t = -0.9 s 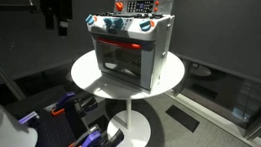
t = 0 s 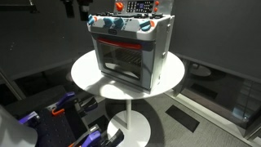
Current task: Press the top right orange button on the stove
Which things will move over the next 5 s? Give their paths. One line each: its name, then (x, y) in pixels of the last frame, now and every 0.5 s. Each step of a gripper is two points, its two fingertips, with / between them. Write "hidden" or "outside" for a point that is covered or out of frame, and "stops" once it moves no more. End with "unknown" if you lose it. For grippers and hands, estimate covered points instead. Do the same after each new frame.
black two-finger robot gripper: (70, 17)/(84, 21) outside outside outside (154, 0)/(167, 2) (156, 1)/(169, 3) (156, 2)/(170, 3) outside outside outside outside

